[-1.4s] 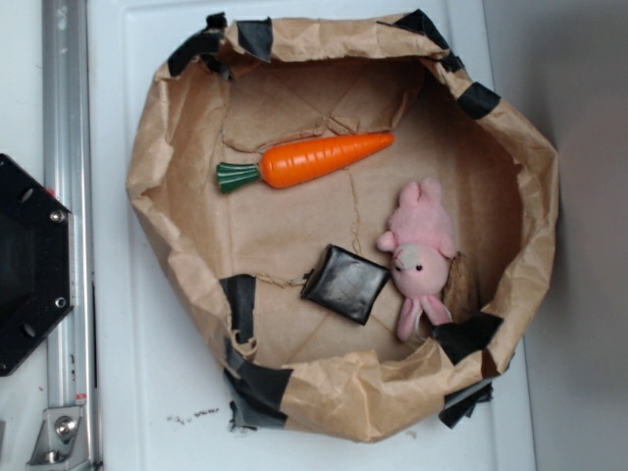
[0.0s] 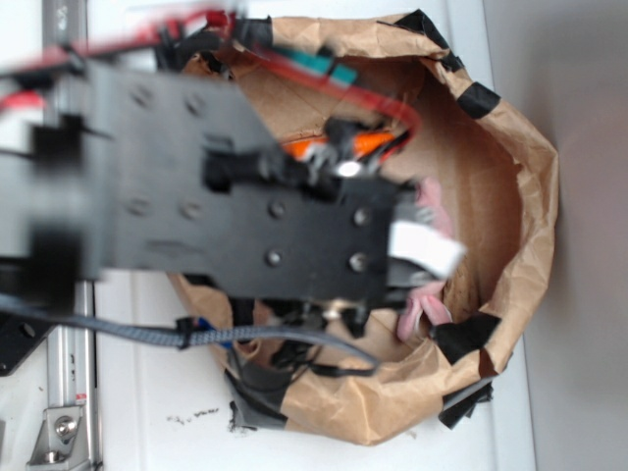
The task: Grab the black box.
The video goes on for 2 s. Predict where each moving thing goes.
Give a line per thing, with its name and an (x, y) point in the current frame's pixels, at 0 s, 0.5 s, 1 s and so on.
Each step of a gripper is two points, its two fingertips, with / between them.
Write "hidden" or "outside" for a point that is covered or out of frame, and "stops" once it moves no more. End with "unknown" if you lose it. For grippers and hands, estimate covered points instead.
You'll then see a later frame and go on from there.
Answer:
robot's right gripper: (330, 187)/(319, 289) (315, 206)/(304, 302) (350, 237)/(329, 321) (390, 266)/(368, 340) (303, 194)/(301, 283)

